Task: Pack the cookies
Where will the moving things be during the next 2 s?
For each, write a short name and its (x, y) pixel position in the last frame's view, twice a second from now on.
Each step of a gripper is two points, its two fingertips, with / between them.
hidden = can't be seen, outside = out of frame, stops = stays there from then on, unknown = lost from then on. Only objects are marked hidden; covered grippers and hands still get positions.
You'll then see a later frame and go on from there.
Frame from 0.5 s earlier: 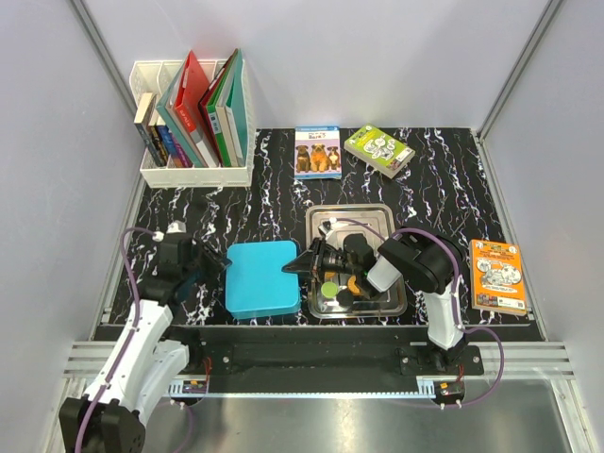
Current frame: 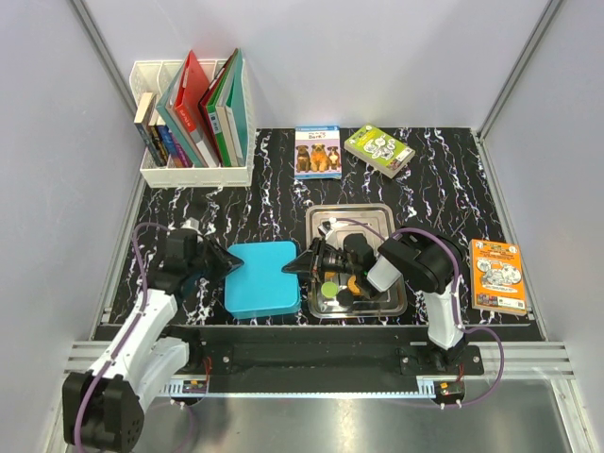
robot's left gripper: (238, 264)/(241, 261) (243, 262)/(246, 259) (243, 261)/(246, 259) (242, 260)/(248, 255) (231, 234)/(239, 229)
robot's right gripper: (283, 269)/(284, 271) (284, 263)/(289, 269) (296, 246)/(308, 249) (302, 257)/(306, 257) (308, 250)/(320, 249)

